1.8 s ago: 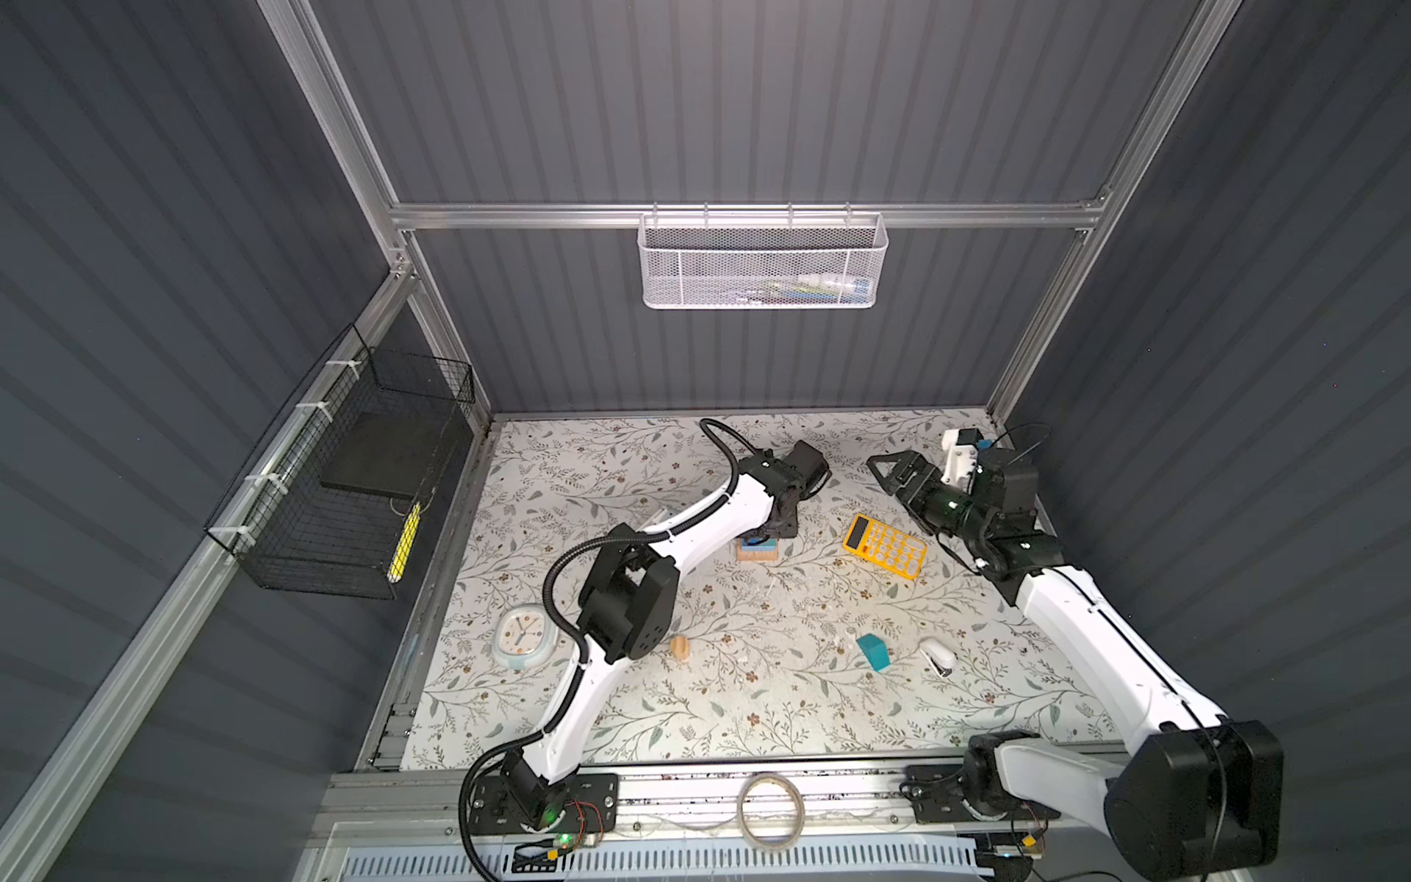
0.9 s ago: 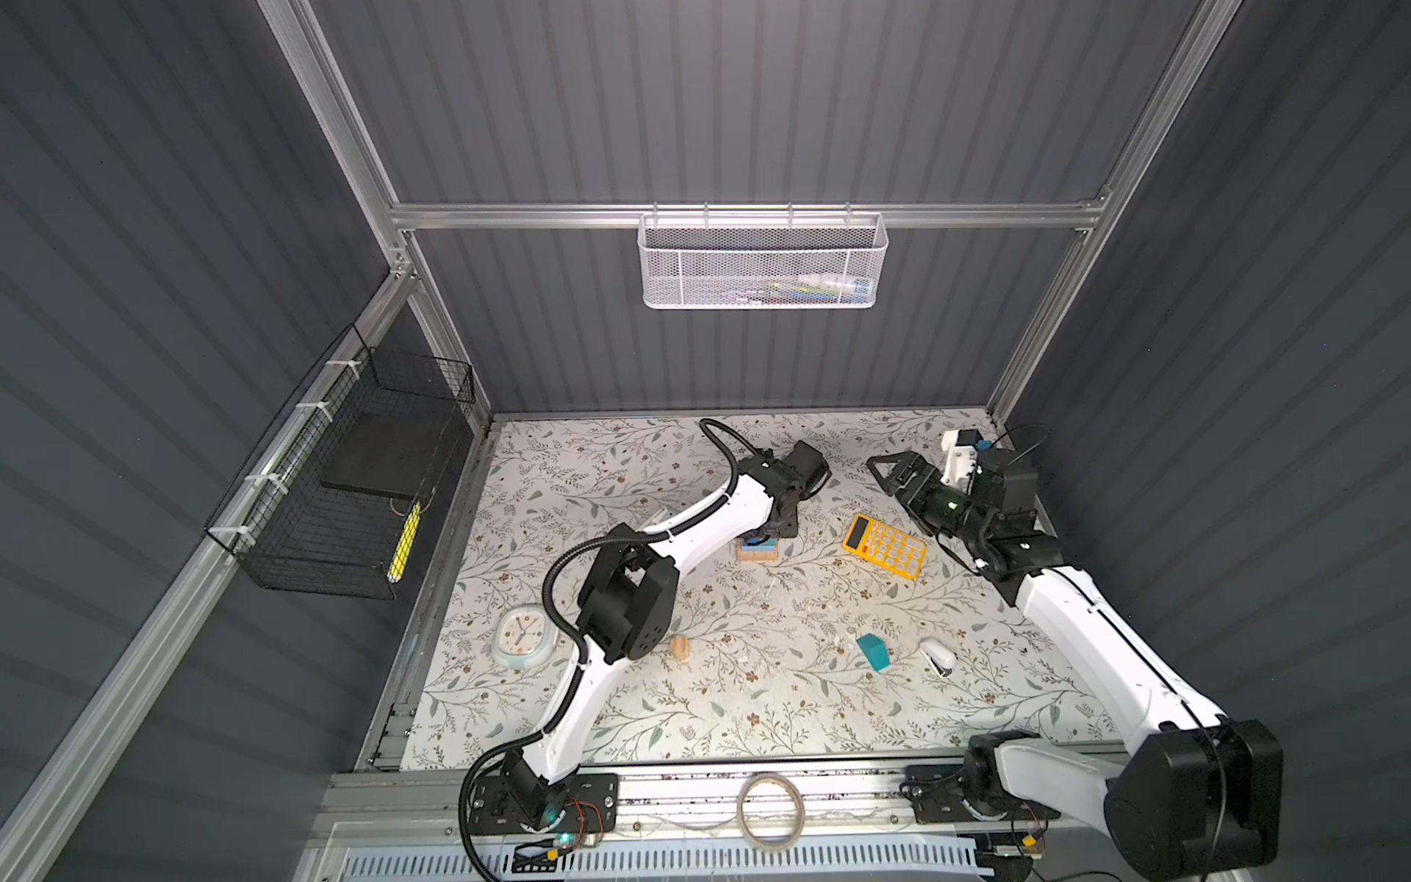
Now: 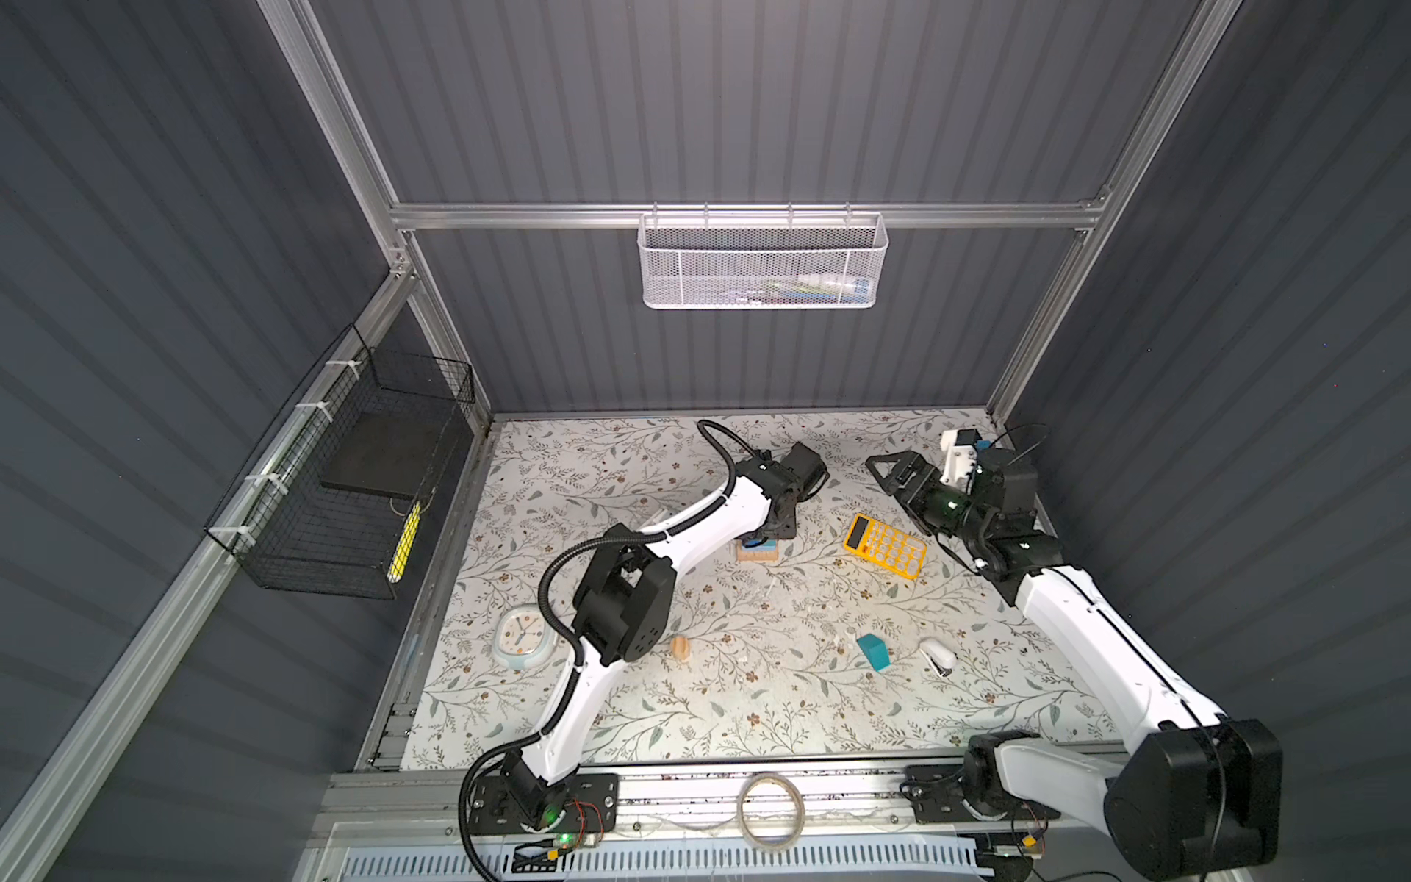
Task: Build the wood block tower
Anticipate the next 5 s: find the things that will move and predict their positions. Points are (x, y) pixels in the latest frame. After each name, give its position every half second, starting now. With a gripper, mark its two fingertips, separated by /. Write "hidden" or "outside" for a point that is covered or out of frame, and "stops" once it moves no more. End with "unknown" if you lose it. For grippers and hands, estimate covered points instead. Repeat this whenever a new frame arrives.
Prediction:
robot's left gripper: (742, 526)/(773, 525) (741, 525)/(775, 525) (738, 525)/(779, 525) (739, 503)/(773, 502) (711, 516)/(718, 515) (727, 516)/(734, 514) (731, 525)/(738, 523) stops

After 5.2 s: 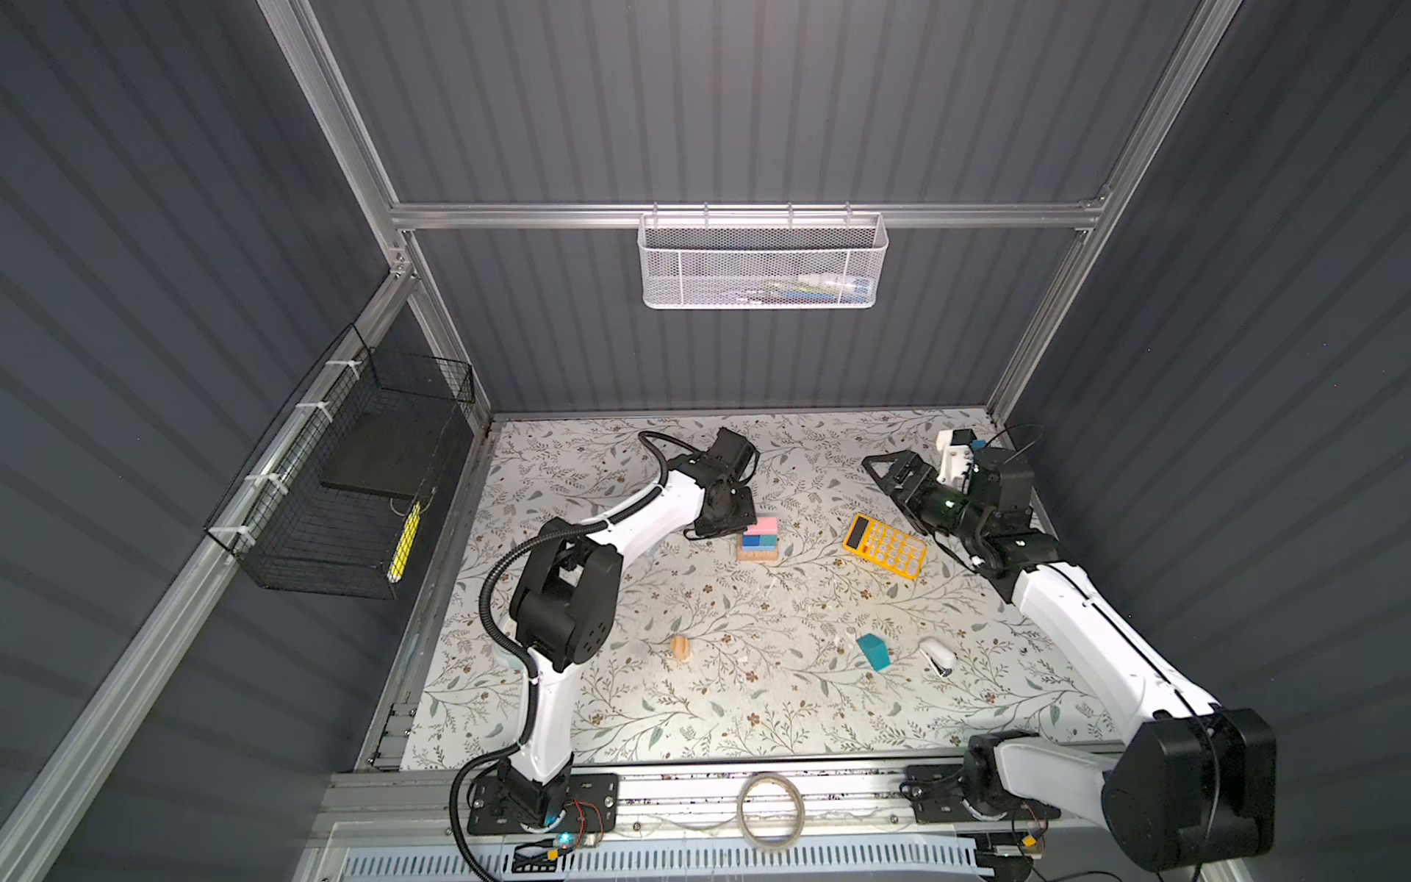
robot's right gripper: (865, 461)/(890, 492) (864, 462)/(889, 492) (859, 470)/(881, 497) (816, 499)/(836, 518) (792, 520)/(809, 534) (786, 521)/(803, 534) stops

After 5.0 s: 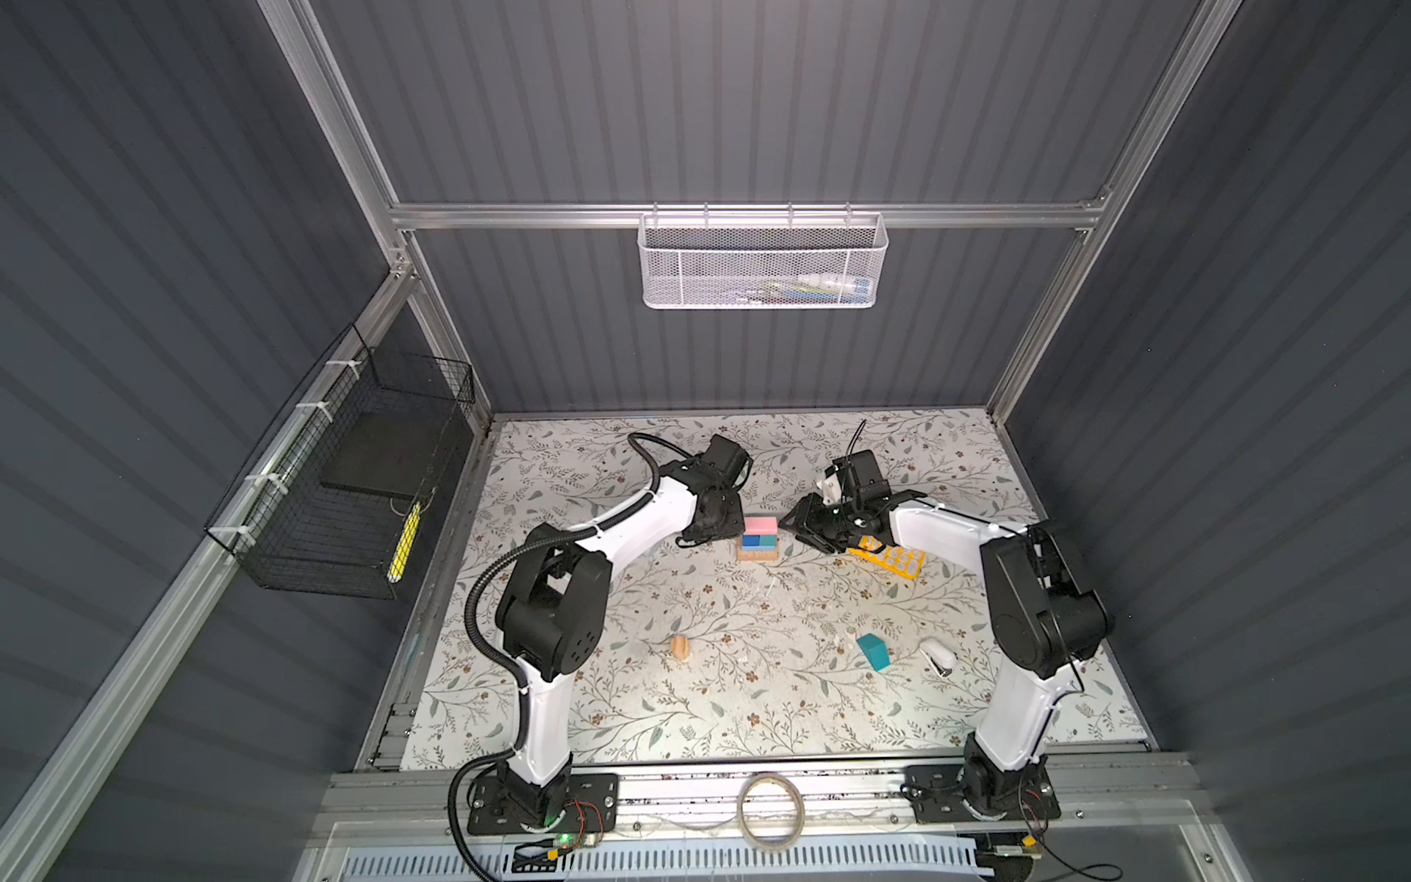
robot's left gripper: (713, 531)/(730, 528) (691, 520)/(727, 516) (674, 532)/(715, 530) (652, 586)/(698, 590) (646, 638)/(689, 642) (652, 640)/(690, 638) (663, 642)/(697, 640) (669, 649)/(691, 648) (672, 649)/(690, 649) (672, 647)/(689, 647) (700, 578)/(718, 579)
robot's right gripper: (779, 525)/(795, 536) (821, 488)/(847, 505) (866, 455)/(902, 487) (869, 479)/(903, 512) stops

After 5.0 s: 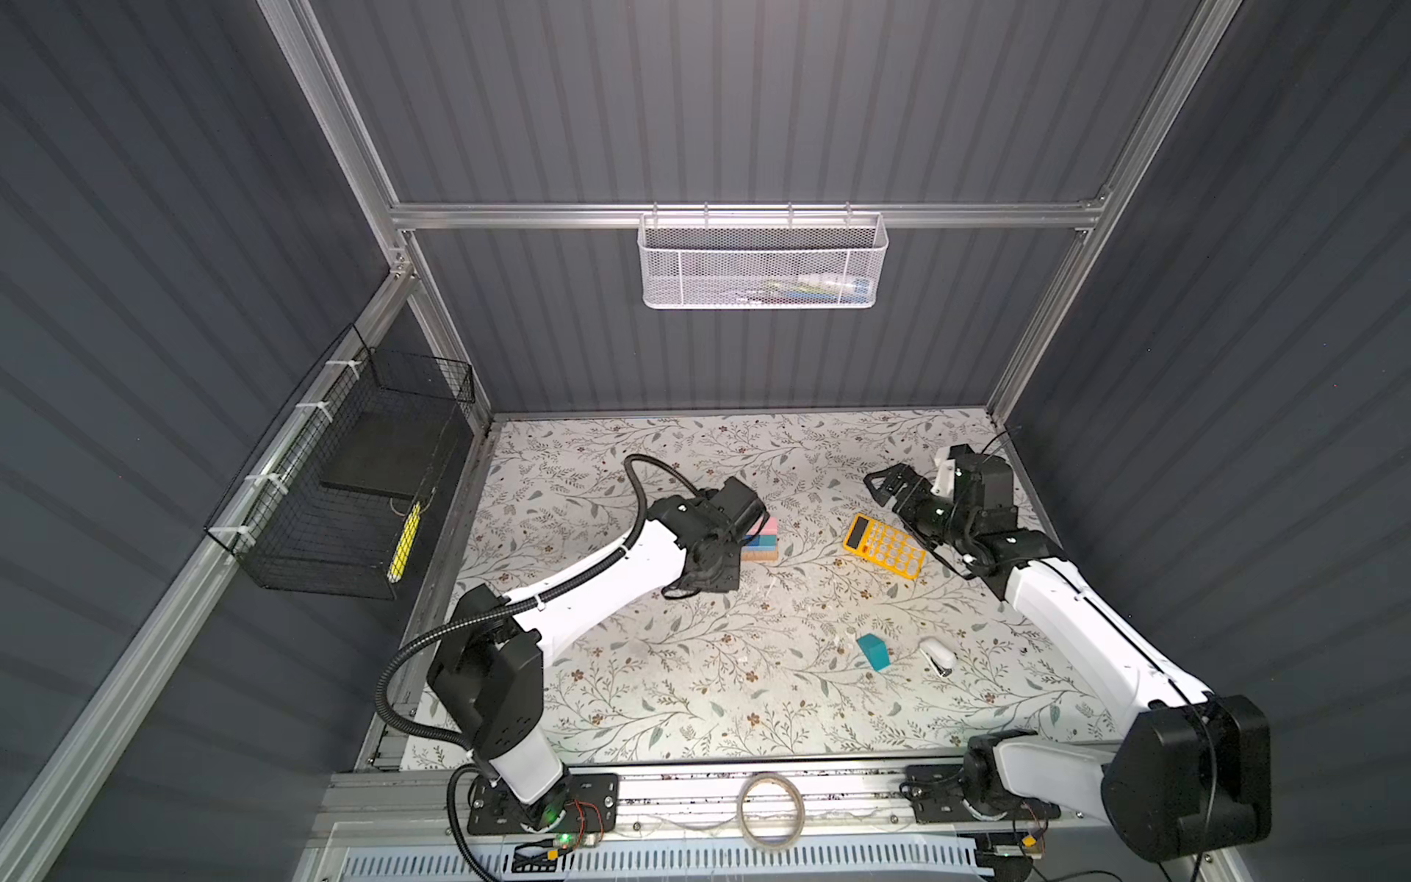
robot's left gripper: (700, 578)/(718, 579) (750, 521)/(766, 525) stops

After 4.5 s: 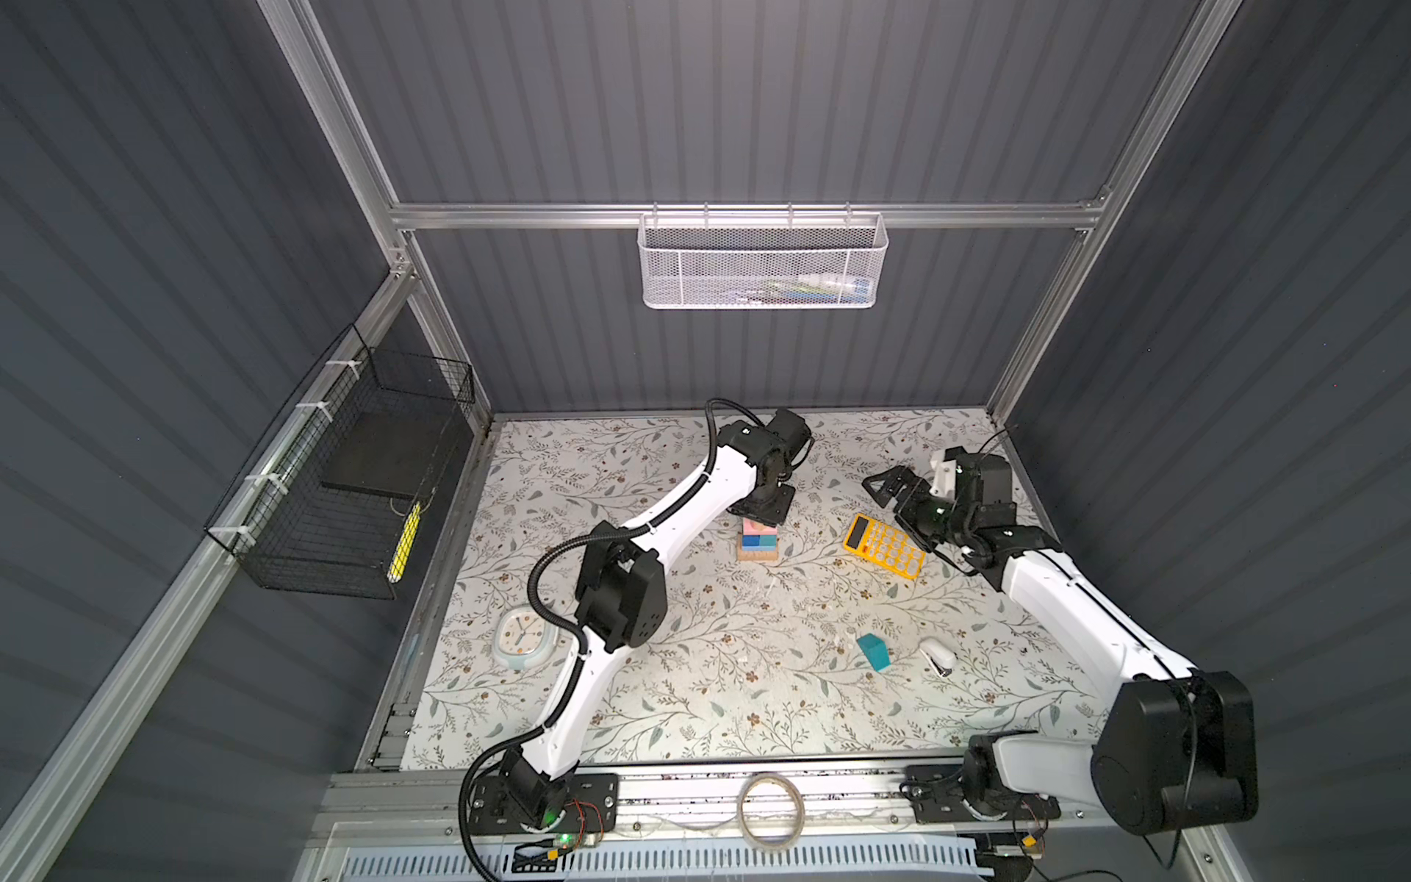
robot's left gripper: (754, 514)/(771, 520) (753, 516)/(770, 521) (754, 516)/(769, 521) (751, 516)/(771, 523) (743, 508)/(775, 519) (724, 465)/(761, 474) (710, 451)/(751, 457) (683, 469)/(725, 468) (661, 503)/(702, 499) (644, 505)/(685, 499) (639, 507)/(679, 500)
robot's right gripper: (864, 482)/(895, 515) (865, 482)/(896, 515) (865, 482)/(896, 515) (865, 482)/(896, 515) (863, 482)/(894, 515) (870, 482)/(900, 518) (898, 475)/(927, 519) (888, 481)/(902, 528) (886, 529)/(906, 578) (841, 595)/(874, 641) (829, 621)/(883, 638)

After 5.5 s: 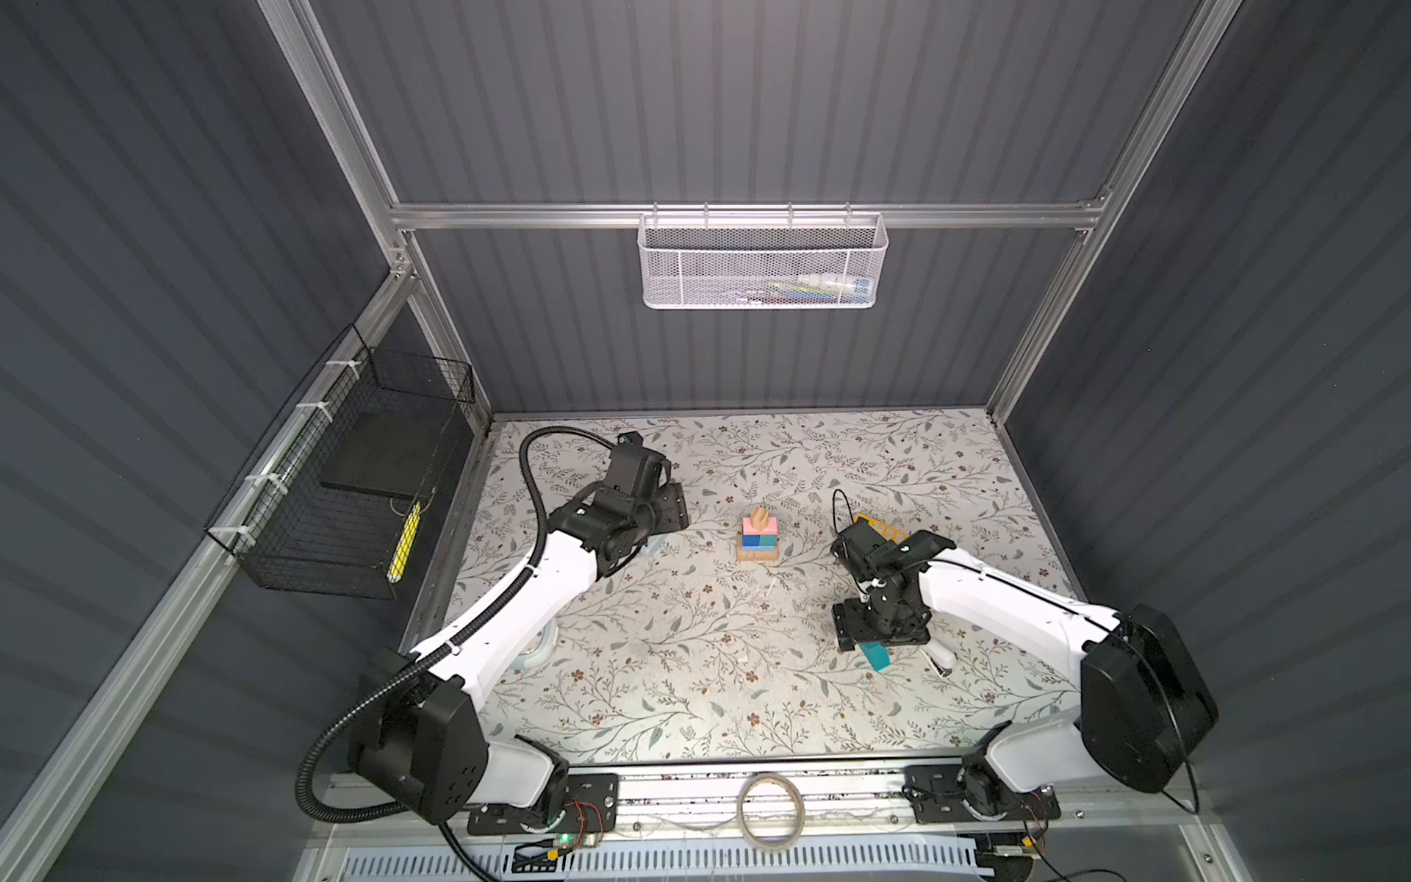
teal block: (873, 650) (872, 651) (866, 655) (864, 655) (864, 655) (863, 644) hidden hidden hidden (761, 493) (758, 503)
robot's right gripper: (844, 645)/(896, 641) (840, 654)/(890, 645) (837, 663)/(876, 661) (846, 658)/(874, 658) (850, 658)/(873, 658) (853, 653)/(871, 653) (830, 565)/(848, 561) (785, 513)/(800, 504) (761, 494)/(771, 482) (762, 503)/(770, 490) (761, 515)/(769, 502)

